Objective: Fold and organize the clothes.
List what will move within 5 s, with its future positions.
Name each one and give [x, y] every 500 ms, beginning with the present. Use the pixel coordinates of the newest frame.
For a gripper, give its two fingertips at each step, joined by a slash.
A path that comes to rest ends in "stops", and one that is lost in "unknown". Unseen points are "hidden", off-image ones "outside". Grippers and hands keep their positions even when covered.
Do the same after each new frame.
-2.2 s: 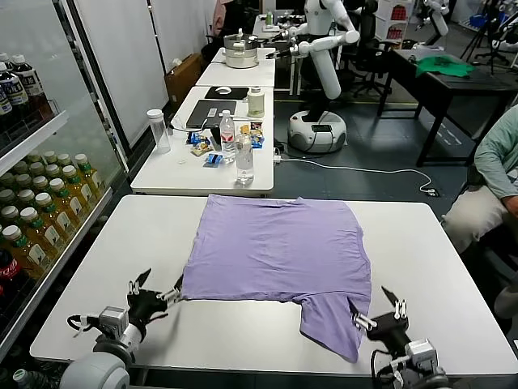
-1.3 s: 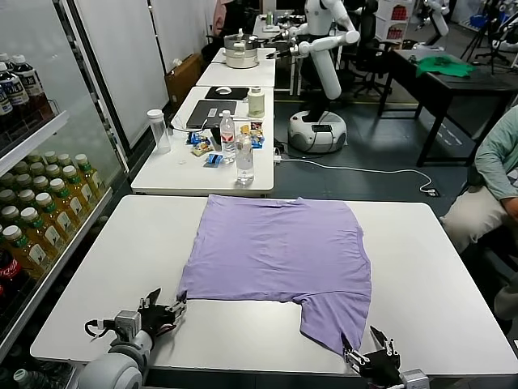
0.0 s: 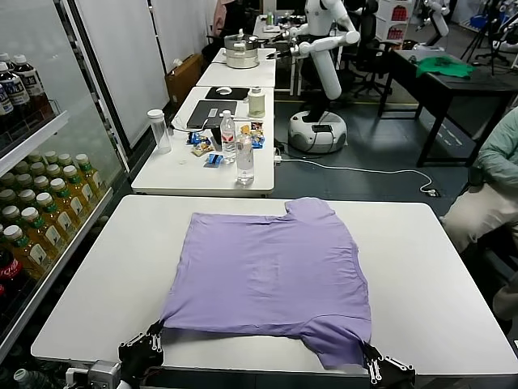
purple T-shirt: [274, 279] [271, 267] [270, 256] [270, 254] [270, 254] [270, 254] [268, 257] [266, 260] [264, 267] [262, 275] [260, 282]
robot's left gripper: [159, 321]/[161, 321] [159, 291]/[161, 291] [167, 266]/[169, 266] [167, 253]/[176, 254] [151, 266]/[179, 268] [153, 287]/[179, 289] [162, 289]/[170, 290] [164, 295]/[165, 295] [159, 317]/[162, 318] [136, 298]/[156, 301] [129, 254]/[161, 259]
robot's right gripper: [360, 337]/[357, 338] [355, 294]/[353, 295] [353, 267]/[351, 268] [353, 260]/[341, 263] [369, 273]/[339, 280] [366, 295]/[342, 299] [358, 292]/[353, 293] [366, 303]/[364, 304] [377, 331]/[374, 331] [383, 287]/[361, 291] [349, 223]/[320, 226]

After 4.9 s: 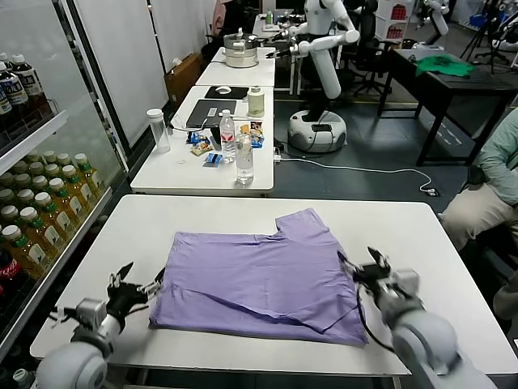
purple T-shirt: [260, 282] [260, 282] [260, 282] [260, 282] [259, 282] [259, 283] [258, 288] [257, 295] stops
robot's left gripper: [130, 261]/[162, 266] [138, 238]/[167, 242] [152, 232]/[179, 236] [159, 233]/[182, 237] [171, 236]/[179, 237] [169, 235]/[171, 235] [164, 247]/[165, 248] [162, 266]/[164, 266] [151, 272]/[163, 275] [145, 274]/[176, 274] [149, 283]/[179, 281]
robot's right gripper: [356, 234]/[326, 237] [330, 204]/[304, 205] [324, 208]/[299, 208] [322, 213]/[301, 212] [310, 213]/[303, 212] [315, 207]/[313, 207] [334, 231]/[332, 231] [340, 256]/[338, 256] [350, 268]/[337, 270] [358, 273]/[326, 278] [356, 276]/[323, 283]

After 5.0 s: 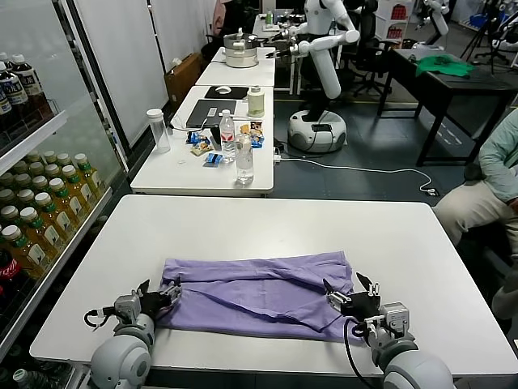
purple T-shirt: [257, 297] [257, 297] [233, 295] [177, 289] [204, 289] [210, 290] [210, 292] [210, 292] [210, 292] [208, 290] [204, 287]
robot's left gripper: [149, 283]/[179, 281] [165, 284]/[176, 283] [138, 275]/[141, 275] [93, 250]/[96, 250] [186, 257]/[188, 257] [227, 259]/[233, 258] [191, 256]/[218, 253] [144, 280]/[177, 275] [151, 287]/[175, 285] [166, 285]/[171, 284] [97, 248]/[100, 248]

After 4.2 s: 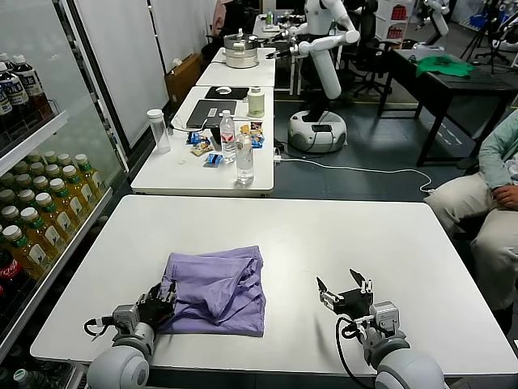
purple T-shirt: [210, 292] [206, 289] [203, 285] [199, 282] [214, 292] [220, 296] [220, 296] [235, 294] [260, 290] [301, 284] [314, 283]
robot's left gripper: [160, 288]/[175, 287] [151, 273]/[153, 273] [100, 236]/[102, 236] [222, 257]/[225, 258] [236, 235]/[260, 240] [169, 221]/[208, 230] [158, 222]/[196, 231] [155, 226]/[193, 234] [160, 228]/[198, 237] [167, 236]/[204, 246] [170, 238]/[207, 249]
robot's right gripper: [350, 273]/[317, 281] [351, 272]/[318, 280] [352, 272]/[319, 280] [354, 273]/[320, 281] [353, 268]/[320, 276] [308, 281]/[277, 285] [289, 296]/[262, 294] [272, 299]/[263, 298] [305, 263]/[303, 263] [349, 268]/[346, 268] [384, 267]/[362, 267]

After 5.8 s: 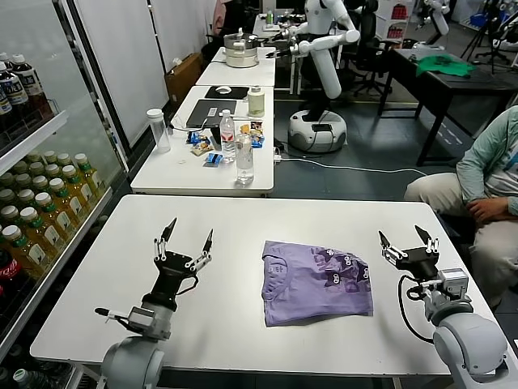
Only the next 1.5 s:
robot's left gripper: [173, 223]/[210, 234] [172, 208]/[208, 217] [169, 207]/[205, 216] unknown

